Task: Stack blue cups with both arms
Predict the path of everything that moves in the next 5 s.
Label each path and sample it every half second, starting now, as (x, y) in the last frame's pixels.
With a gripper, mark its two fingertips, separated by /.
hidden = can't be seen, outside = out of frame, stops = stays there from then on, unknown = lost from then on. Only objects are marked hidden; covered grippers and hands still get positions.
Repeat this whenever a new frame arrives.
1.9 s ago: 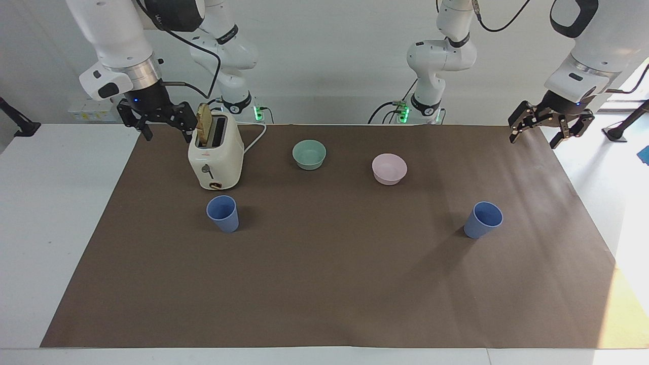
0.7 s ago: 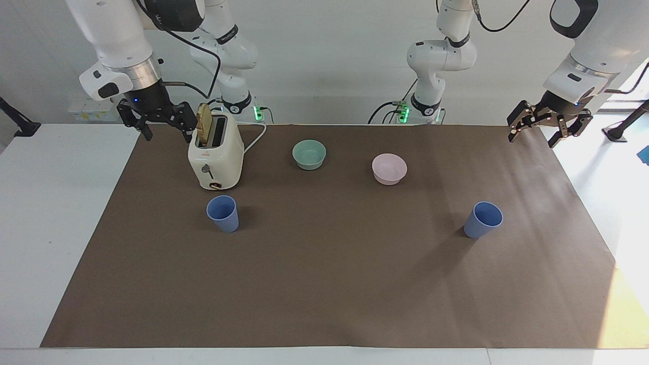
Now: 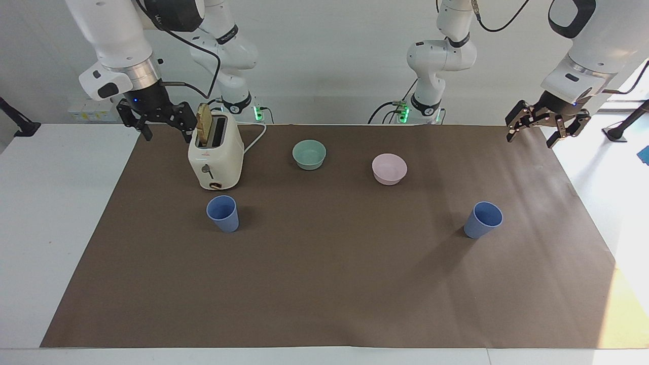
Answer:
blue cup: (484, 220) (484, 220) (484, 220) (484, 220) (484, 220) (484, 220) (481, 218) (463, 214) (400, 209) (355, 204) (341, 203)
robot's left gripper: (511, 140)/(549, 145) (511, 140)/(549, 145) (513, 141)/(551, 145) (518, 160)/(557, 165) (507, 198)/(541, 202) (492, 212)/(519, 215) (495, 217)/(499, 217) (481, 214)/(483, 214) (405, 204)/(407, 204) (359, 203)/(360, 203) (348, 200)/(360, 201)

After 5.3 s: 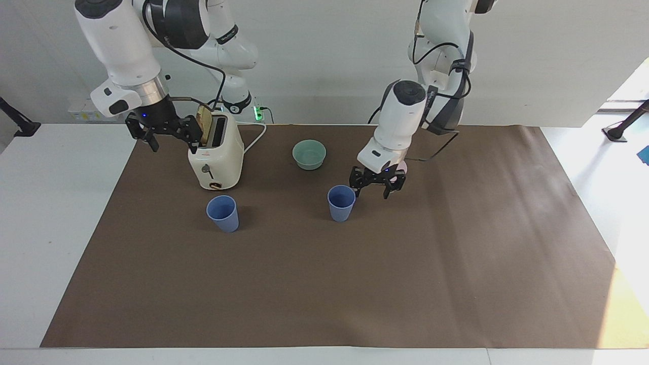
blue cup: (223, 213) (223, 213) (223, 213) (223, 213) (233, 206) (284, 184) (334, 173) (341, 181) (341, 189) (343, 195) (342, 200)
robot's left gripper: (360, 195)/(387, 197) (436, 165)/(469, 168) (504, 144)/(542, 148) (519, 143)/(557, 147) (513, 144)/(550, 149) stops
robot's right gripper: (158, 151)/(194, 153) (180, 190)/(210, 192) (194, 212)/(221, 212) (205, 214)/(214, 214) (209, 210)/(210, 210) (280, 181)/(281, 182) (324, 166)/(325, 167) (325, 184)/(326, 184) (326, 186)/(328, 186) (328, 189)/(331, 189) (314, 187)/(340, 191)

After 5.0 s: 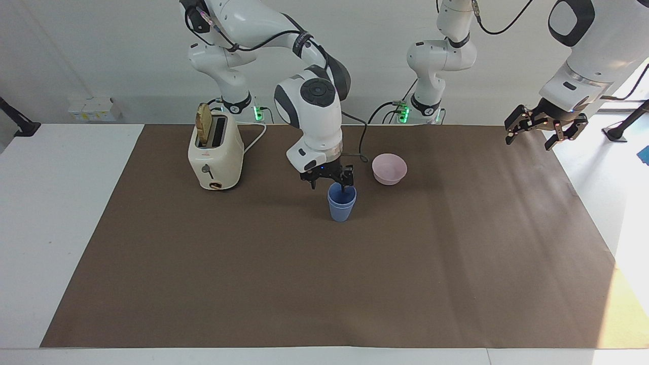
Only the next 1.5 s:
robot's right gripper: (314, 187)/(340, 191) (246, 154)/(280, 161) (172, 127)/(212, 129) (159, 135)/(198, 134)

